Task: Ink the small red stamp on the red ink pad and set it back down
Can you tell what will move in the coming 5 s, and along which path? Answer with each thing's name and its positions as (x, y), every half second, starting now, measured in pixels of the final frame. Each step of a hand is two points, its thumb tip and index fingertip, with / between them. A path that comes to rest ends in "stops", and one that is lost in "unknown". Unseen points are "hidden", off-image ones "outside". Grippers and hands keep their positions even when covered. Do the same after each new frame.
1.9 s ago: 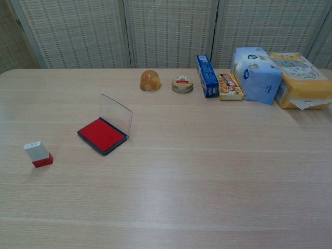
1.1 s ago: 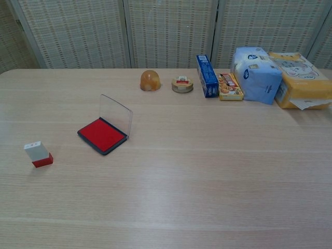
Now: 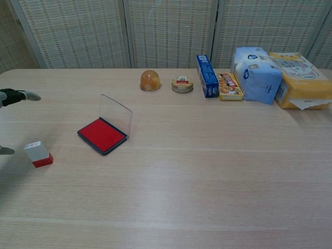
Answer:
small red and white stamp: (39, 154) (39, 154) (40, 154) (43, 152) (47, 147) (49, 144) (52, 141) stops
five-fingered robot hand: (14, 152)/(40, 99) (36, 157)/(61, 105) (30, 155)/(53, 107) (35, 151)/(56, 104) (43, 148)/(65, 104) (45, 143)/(70, 102) (48, 138)/(74, 96) (11, 153)/(38, 107) (26, 149)/(40, 115) (39, 149)/(31, 127) (43, 150)/(43, 125)

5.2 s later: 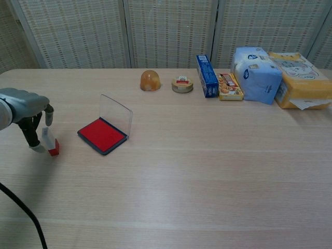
small red and white stamp: (50, 141) (50, 141) (50, 141) (51, 141) (50, 141) (49, 140) (43, 135) (42, 128) (50, 121) (65, 116) (81, 118)
five-fingered robot hand: (44, 150)/(48, 125) (46, 148)/(49, 126) (49, 148)/(50, 128) (52, 148)/(52, 130) (47, 143)/(48, 129) (44, 142)/(48, 128) (38, 137)/(43, 123) (37, 130)/(42, 116) (45, 123)/(51, 109) (60, 118)/(65, 105) (76, 120)/(81, 107)

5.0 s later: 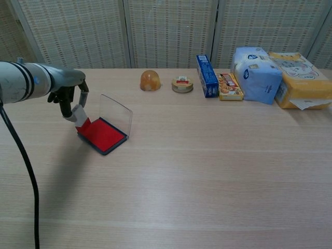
small red and white stamp: (81, 118) (91, 123) (96, 128) (94, 127) (75, 119) (40, 115) (43, 129) (49, 140) (50, 144) (50, 148) (49, 150)
five-fingered robot hand: (76, 120)/(81, 107) (87, 126)/(92, 113) (92, 130)/(97, 118) (91, 131)/(97, 117) (72, 122)/(78, 108) (36, 119)/(41, 104) (39, 133)/(44, 118) (45, 143)/(50, 129) (46, 148)/(51, 133) (43, 153)/(49, 135) (27, 138)/(32, 110)

